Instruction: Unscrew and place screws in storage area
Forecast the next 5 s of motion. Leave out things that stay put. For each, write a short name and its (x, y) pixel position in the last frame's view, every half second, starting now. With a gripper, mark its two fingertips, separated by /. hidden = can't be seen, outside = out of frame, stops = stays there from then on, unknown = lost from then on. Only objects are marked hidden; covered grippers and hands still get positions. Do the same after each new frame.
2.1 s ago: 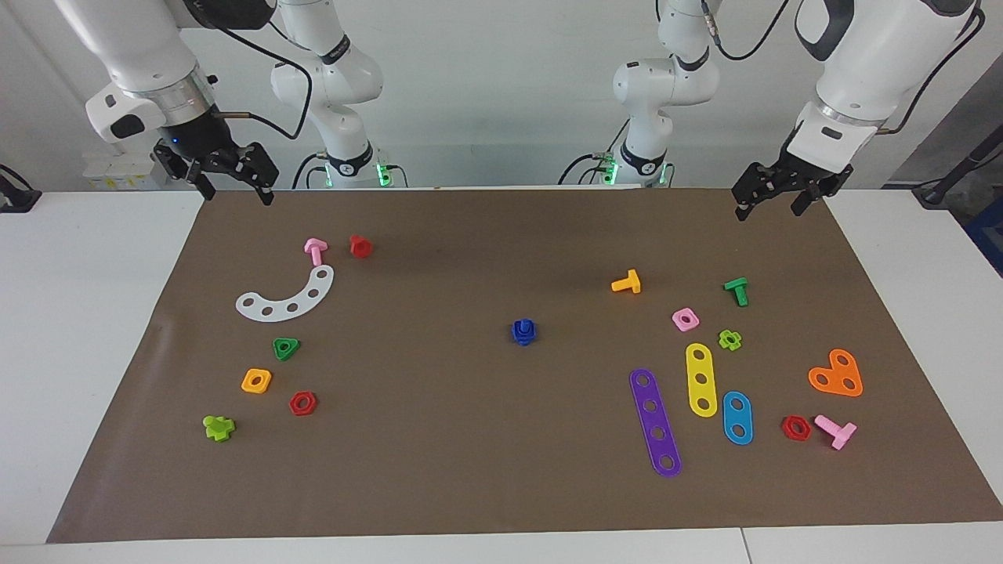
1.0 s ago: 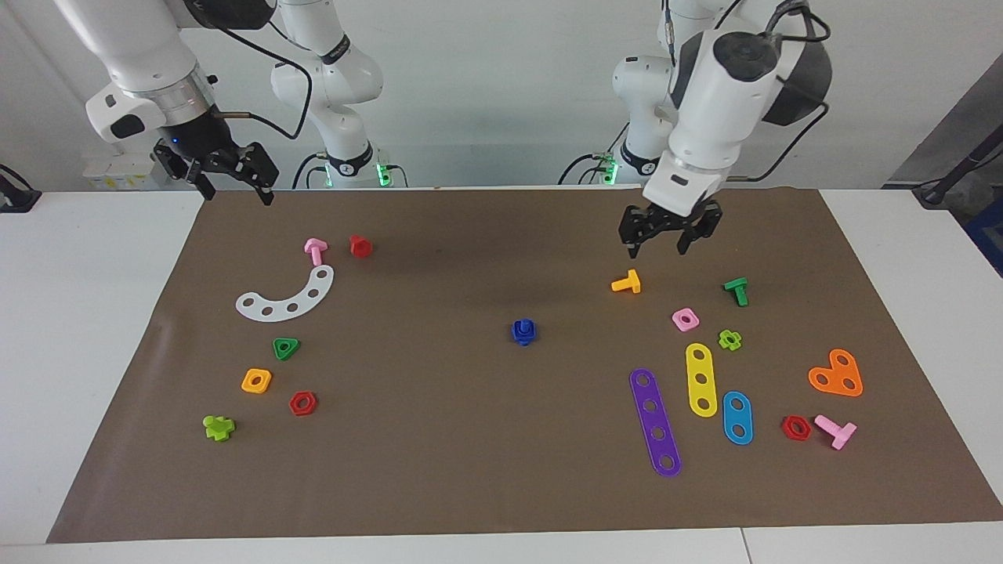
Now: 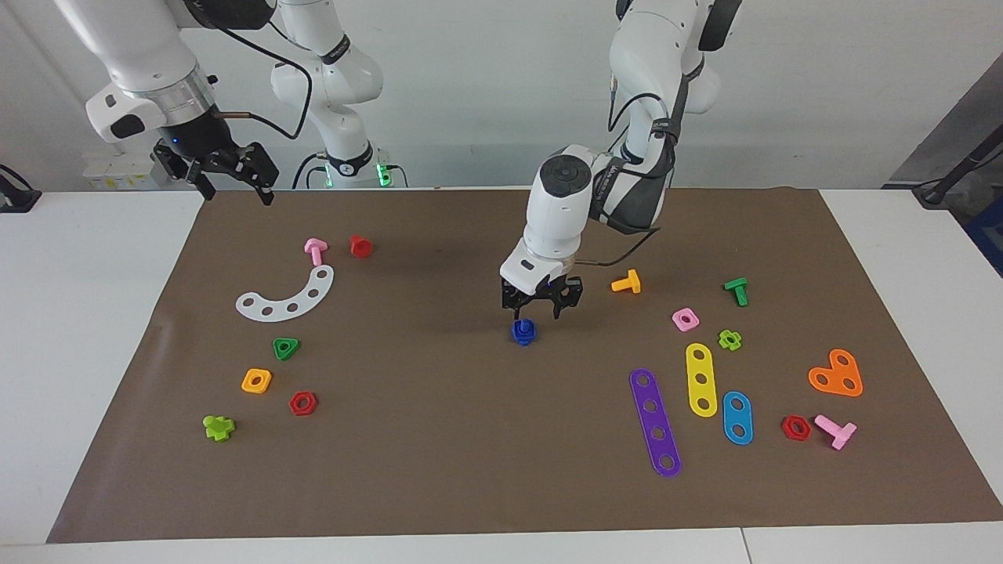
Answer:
robot's left gripper: (517, 317)/(554, 316) (512, 333)/(554, 332) (503, 332)/(545, 332) (503, 329)/(541, 331) (507, 330)/(539, 332) (508, 330)/(538, 332) (510, 330)/(535, 332) (512, 331)/(533, 332) (513, 329)/(534, 330) (514, 327)/(535, 328) (515, 321)/(537, 322)

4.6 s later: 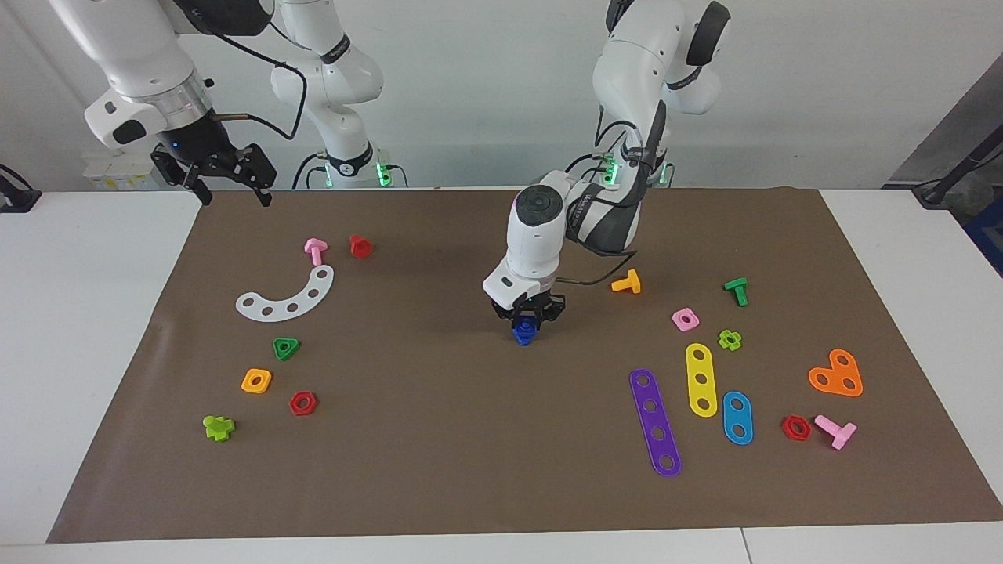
blue square nut: (525, 324) (530, 322) (564, 332) (620, 345) (646, 344) stops
robot's left gripper: (514, 326)/(535, 327) (516, 320)/(538, 320) (543, 330)/(566, 330) (620, 347)/(642, 350) (637, 337)/(659, 341) (640, 329)/(684, 336) (713, 308)/(762, 310) (769, 262)/(822, 260) (762, 250)/(815, 249) (747, 242)/(798, 240) (755, 243)/(804, 240)
robot's right gripper: (209, 200)/(265, 202) (206, 194)/(263, 196) (202, 200)/(260, 201) (218, 205)/(275, 205) (331, 248)/(386, 248) (442, 302)/(492, 302) (502, 327)/(547, 326) (514, 336)/(545, 335) (513, 336)/(535, 335) stops

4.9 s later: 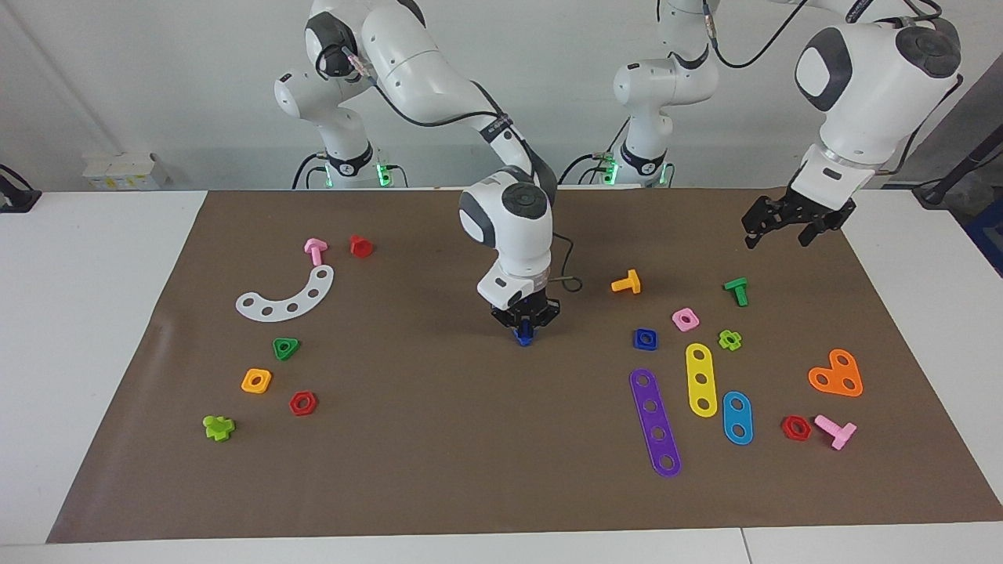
blue screw: (523, 334) (440, 349) (356, 365) (332, 364) stops
robot's right gripper: (521, 336)/(529, 335) (452, 351)/(462, 351) (341, 367)/(351, 368) (323, 365)/(333, 365) (324, 359)/(333, 359) (299, 348)/(338, 348) (238, 273)/(289, 278) (208, 206)/(263, 212) stops

